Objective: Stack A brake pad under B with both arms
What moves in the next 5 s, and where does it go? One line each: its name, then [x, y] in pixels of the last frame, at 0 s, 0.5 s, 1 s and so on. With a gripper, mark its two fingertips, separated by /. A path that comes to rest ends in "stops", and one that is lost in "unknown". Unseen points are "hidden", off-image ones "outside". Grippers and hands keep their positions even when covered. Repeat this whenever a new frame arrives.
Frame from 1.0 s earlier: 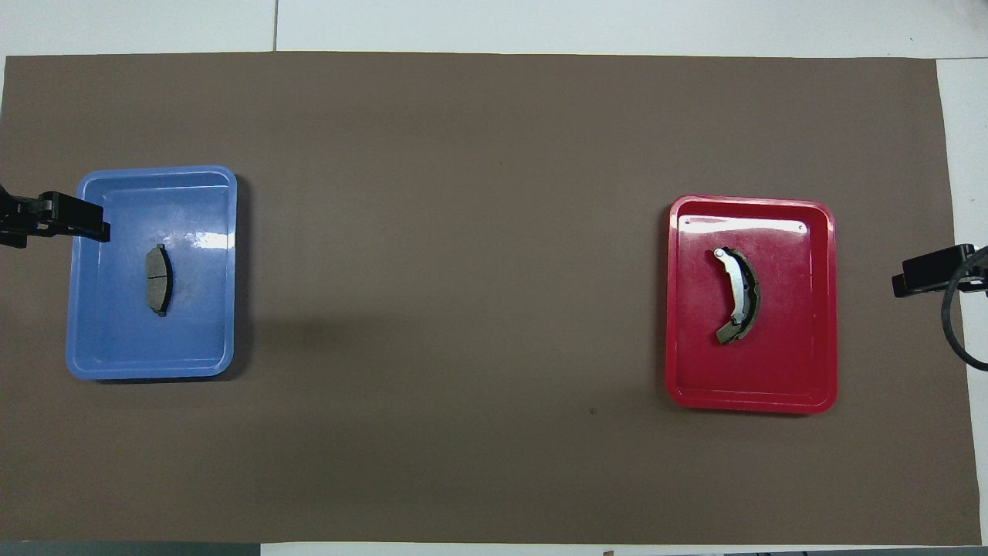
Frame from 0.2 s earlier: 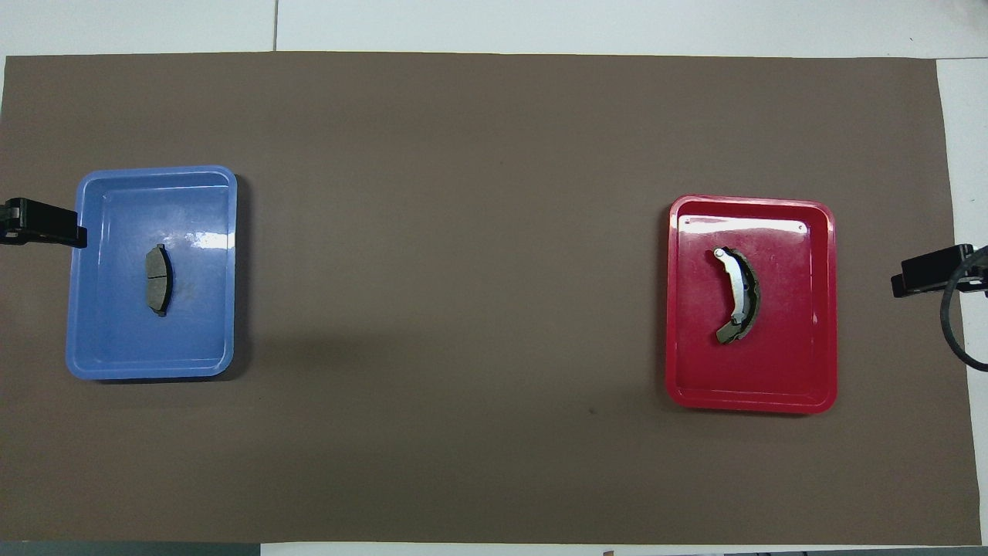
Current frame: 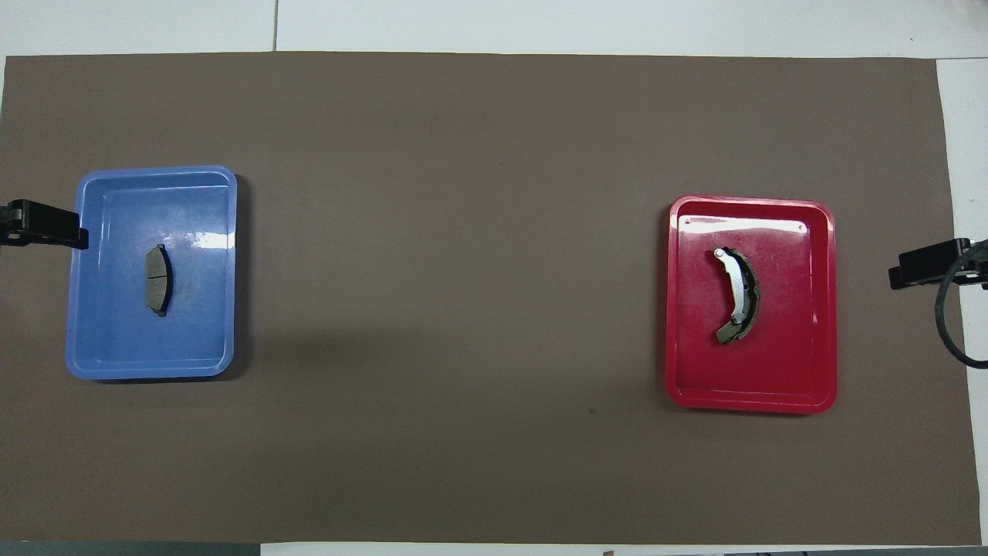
small dark brake pad: [157, 280] [157, 280] [157, 280] [157, 280] [156, 277] [171, 266] [300, 268] [428, 278] [458, 283] stops
curved brake shoe: [738, 293] [738, 293] [738, 293] [738, 293] [738, 293] [737, 292] [741, 286] [737, 256] [670, 253] [667, 253] [640, 260]
robot's left gripper: [72, 237]/outside [113, 233]/[40, 235] [149, 256]/[90, 254] [172, 277]/[121, 276] [164, 278]/[141, 277] [167, 259]/[142, 259] [310, 260]/[286, 261] [437, 271]/[413, 272] [468, 279]/[445, 279] [471, 277]/[431, 278] [421, 247]/[365, 250]
robot's right gripper: [986, 278]/[900, 278] [836, 277]/[768, 280] [773, 283]/[718, 285] [762, 287]/[721, 289] [759, 291]/[723, 293] [755, 293]/[729, 294] [761, 285]/[736, 286] [762, 254]/[735, 257] [693, 253]/[665, 254] [689, 253]/[661, 254] [664, 259]/[636, 261]

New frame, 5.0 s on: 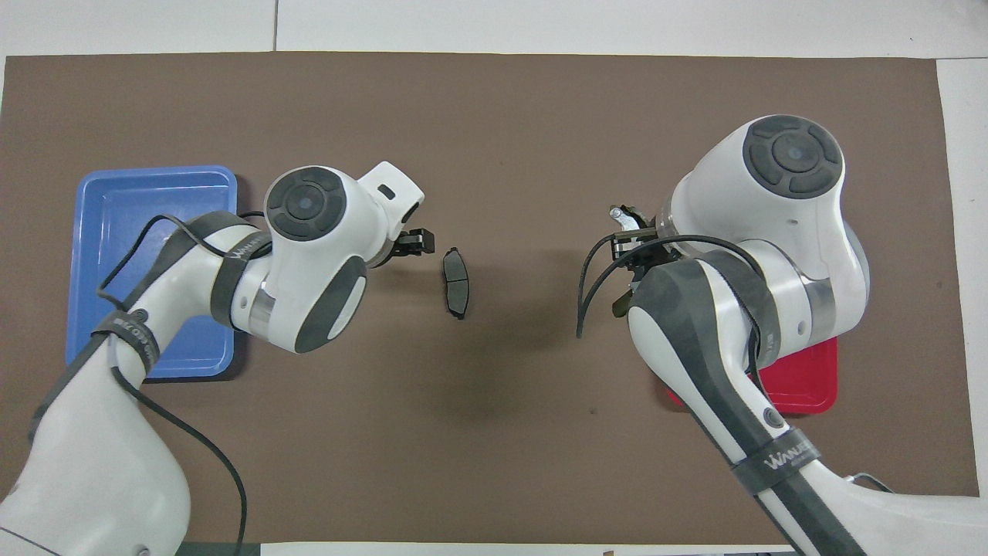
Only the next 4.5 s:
curved brake shoe: [638, 261] [503, 270] hidden [460, 280] stops
robot's left gripper: [413, 244]/[357, 248] [248, 216]/[184, 221] [101, 226]/[20, 228] [79, 229]/outside stops
robot's right gripper: [660, 259]/[632, 261] [528, 269]/[500, 272] [484, 280]/[459, 284] [480, 276]/[456, 279] [479, 278]/[455, 282] [493, 273]/[447, 280] [697, 216]/[629, 218] [913, 244]/[833, 248] outside/[914, 277] outside/[911, 281]

